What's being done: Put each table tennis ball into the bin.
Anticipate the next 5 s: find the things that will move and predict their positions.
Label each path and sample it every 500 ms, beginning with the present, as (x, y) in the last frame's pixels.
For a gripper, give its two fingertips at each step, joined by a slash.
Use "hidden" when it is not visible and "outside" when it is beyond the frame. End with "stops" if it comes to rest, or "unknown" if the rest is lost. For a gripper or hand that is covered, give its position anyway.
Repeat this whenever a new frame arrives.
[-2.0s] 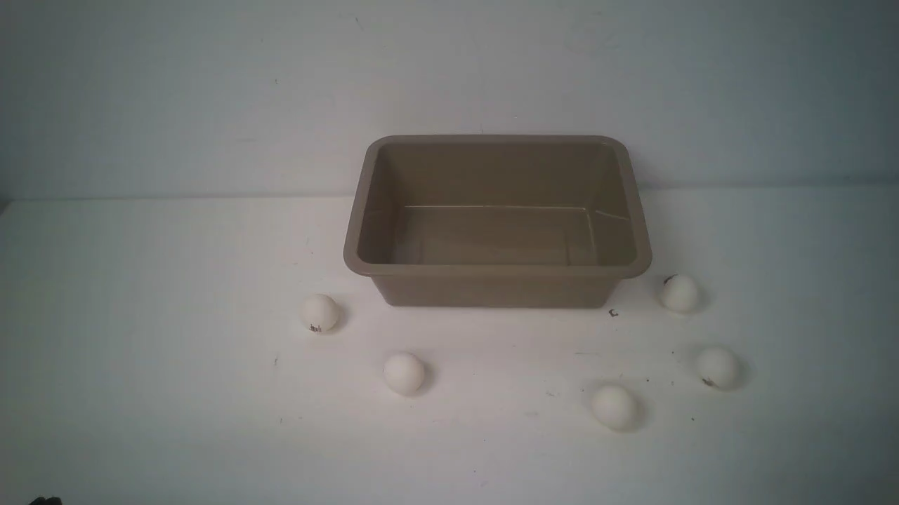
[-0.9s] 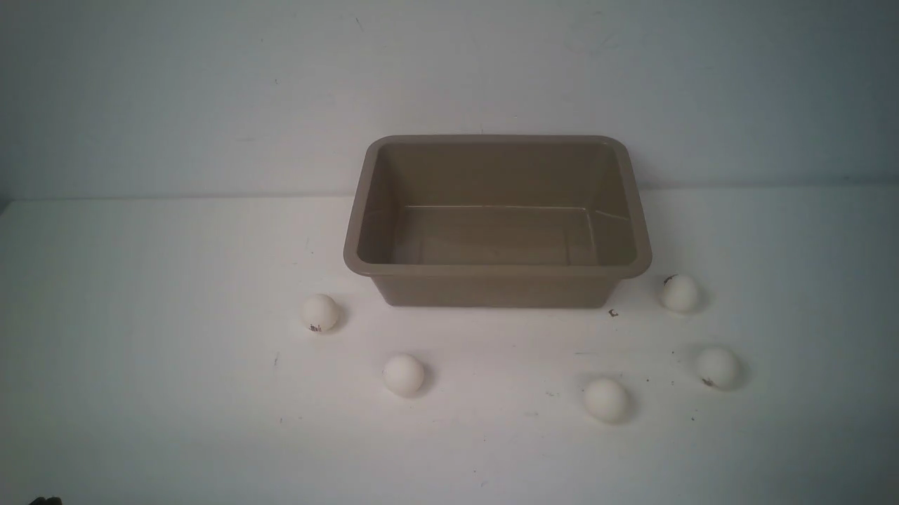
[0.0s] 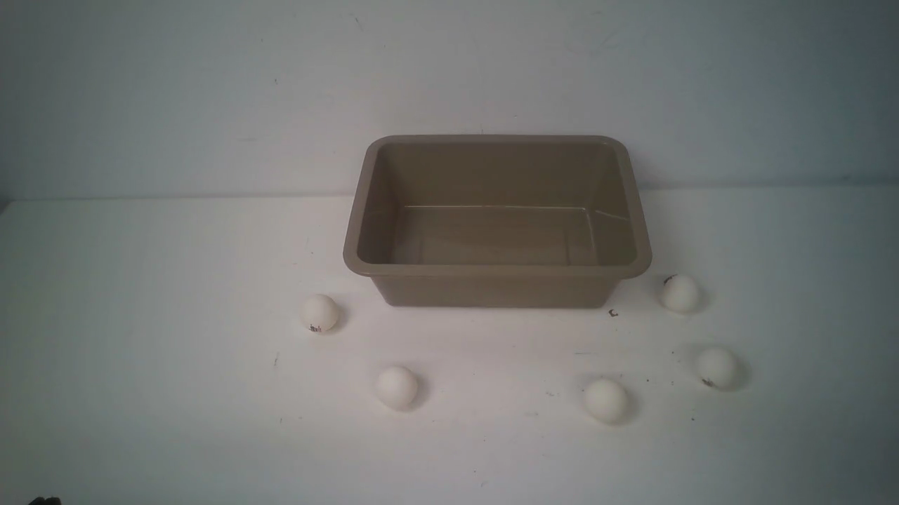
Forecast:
white table tennis ball: (396, 387) (391, 393) (385, 396) (379, 397) (375, 400) stops
robot's left gripper: outside (93, 491)/(93, 491) (6, 427)/(6, 427) outside (161, 375)/(161, 375) (126, 362)/(126, 362) (206, 329)/(206, 329) (215, 344)/(215, 344) (212, 347)/(212, 347) stops
robot's right gripper: outside outside outside outside outside (869, 316)/(870, 316) (789, 352)/(809, 352) (692, 312)/(718, 303) (690, 346)/(733, 331) (693, 364)/(736, 349) (695, 385)/(734, 370)

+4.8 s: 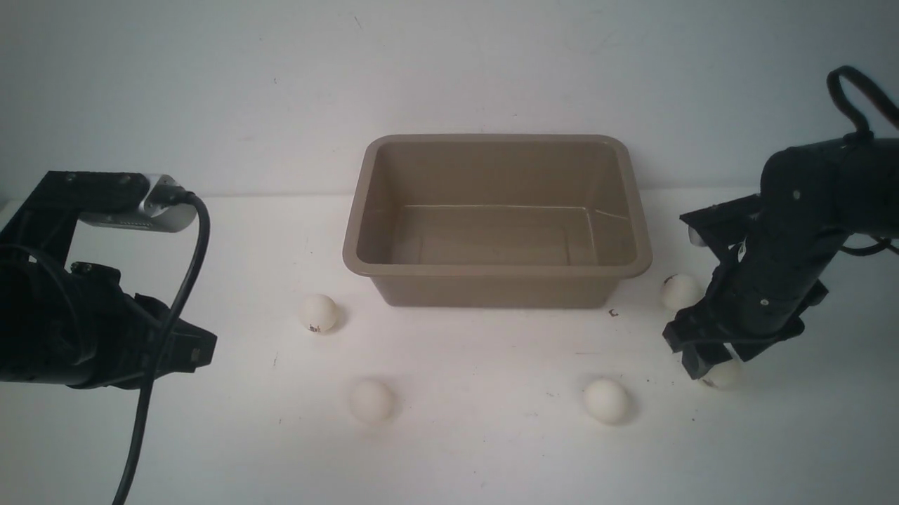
white table tennis ball: (721, 368) (722, 369) hidden (556, 241) (503, 264) hidden hidden hidden hidden hidden hidden
robot's left gripper: (207, 348)/(207, 348) (206, 349)/(206, 349) (206, 349)/(206, 349) (202, 352)/(202, 352) (197, 356)/(197, 356) stops
robot's right gripper: (695, 371)/(737, 356) (705, 384)/(739, 371) (623, 178)/(658, 163) (542, 228)/(577, 213) (615, 140)/(661, 122) (663, 248)/(707, 233) (663, 261)/(706, 245) (673, 298)/(712, 281) (659, 289)/(697, 271) (664, 309)/(695, 294) (705, 283)/(734, 267)

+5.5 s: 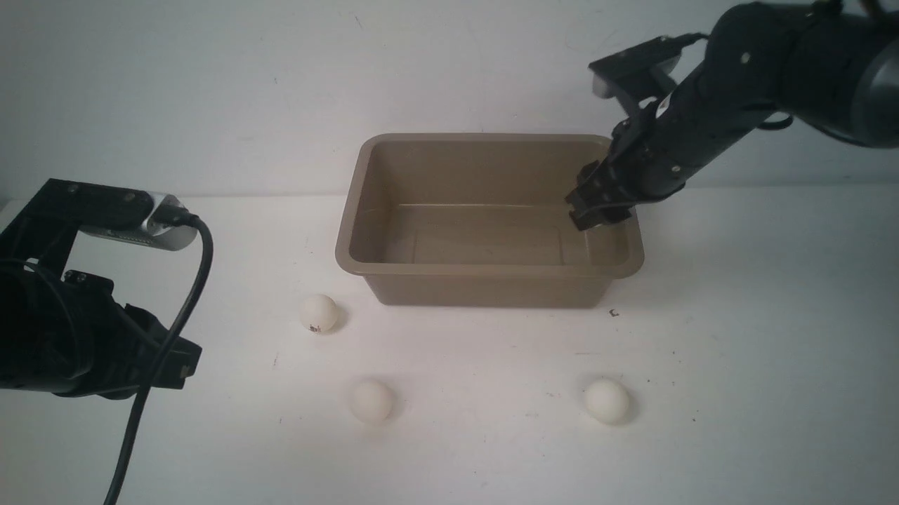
white table tennis ball: hidden hidden hidden hidden (493, 275) (480, 275) (464, 275) (444, 275) (449, 275) stops
white table tennis ball: (607, 400) (607, 400) (607, 400) (607, 400) (607, 400) (607, 400) (606, 400) (596, 372) (553, 226) (526, 148) (519, 172)
robot's left gripper: (191, 360)/(191, 360) (192, 360)/(192, 360) (193, 365)/(193, 365) (193, 366)/(193, 366) (193, 367)/(193, 367) (194, 372)/(194, 372) (194, 373)/(194, 373) (194, 373)/(194, 373) (194, 373)/(194, 373) (236, 361)/(238, 361) (278, 358)/(308, 366)
robot's right gripper: (581, 219)/(610, 203) (564, 220)/(593, 205) (556, 211)/(595, 193) (616, 212)/(644, 195) (616, 351)/(646, 337) (583, 393)/(613, 373) (596, 404)/(627, 383) (591, 414)/(620, 395) (529, 299)/(559, 273) (505, 192)/(532, 165) (500, 190)/(533, 162)

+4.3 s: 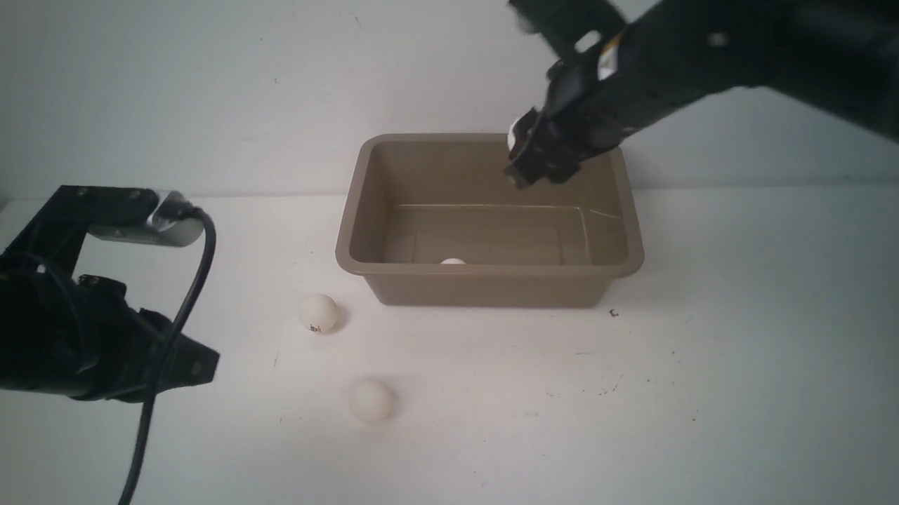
white table tennis ball: (452, 275) (452, 275) (452, 275) (452, 275) (452, 275) (452, 275) (452, 275) (452, 275) (452, 275) (433, 275) (436, 279)
white table tennis ball: (528, 139) (522, 163) (515, 187) (508, 210) (523, 207) (535, 205) (541, 205) (528, 208) (524, 208) (530, 209) (532, 209)
white table tennis ball: (372, 401) (372, 401) (372, 401) (372, 401) hidden hidden hidden hidden hidden (462, 260) (479, 237)
robot's left gripper: (211, 366)/(211, 366) (250, 356)/(267, 358) (355, 388)/(387, 407) (346, 391)/(379, 409) (356, 374)/(392, 394) (360, 401)/(396, 420) (368, 353)/(398, 368) (425, 203)/(455, 216) (434, 231)/(469, 248) (387, 185)/(426, 209) (293, 222)/(330, 249)
robot's right gripper: (523, 162)/(552, 134) (502, 205)/(534, 176) (537, 131)/(577, 104) (627, 15)/outside outside outside outside outside outside outside outside

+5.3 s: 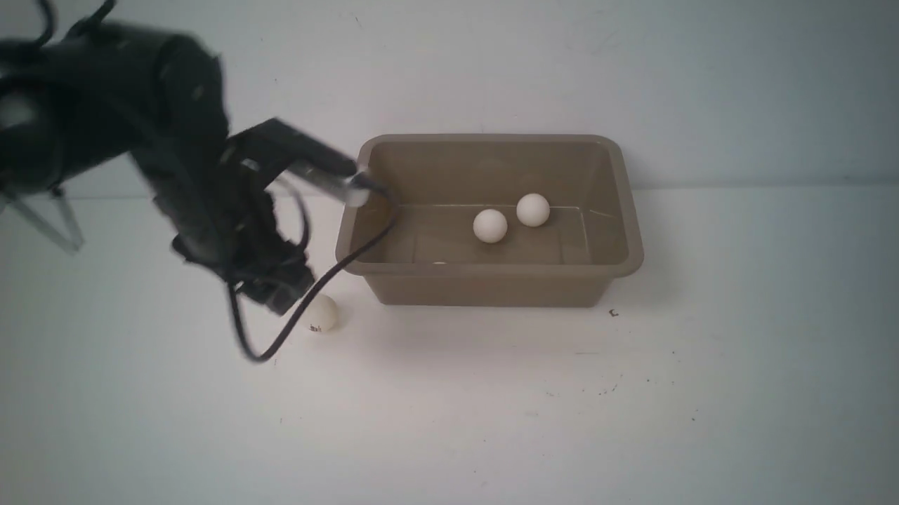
white table tennis ball: (440, 279) (444, 278) (444, 275) (444, 275) (445, 275) (445, 275) (445, 275) hidden (465, 278) (452, 278) (437, 278)
white table tennis ball: (490, 226) (501, 217) (504, 222) (507, 226) stops
white table tennis ball: (319, 313) (319, 313) hidden hidden hidden hidden (392, 206) hidden hidden (472, 210) (485, 209)
robot's left gripper: (246, 279)/(284, 303) (295, 305)/(330, 324) (300, 302)/(335, 320) (301, 302)/(336, 319) (306, 312)/(337, 326) (282, 268)/(313, 278) (383, 208)/(415, 226) (418, 200)/(456, 223) (438, 190)/(457, 202) (332, 232)/(332, 232) (245, 325)/(245, 325)

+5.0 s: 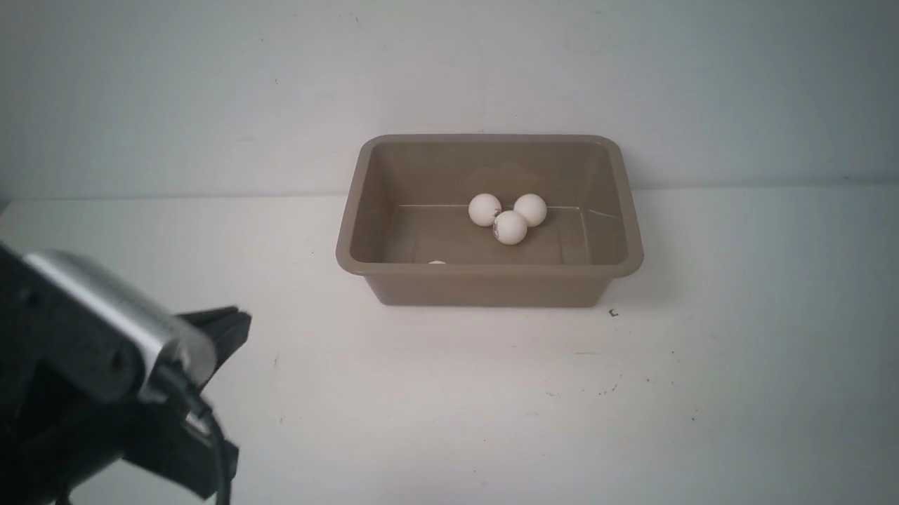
robot's left gripper: (245, 325)/(245, 325) (231, 366)/(231, 366) (183, 353)/(183, 353) outside (12, 460)/(12, 460) outside outside stops

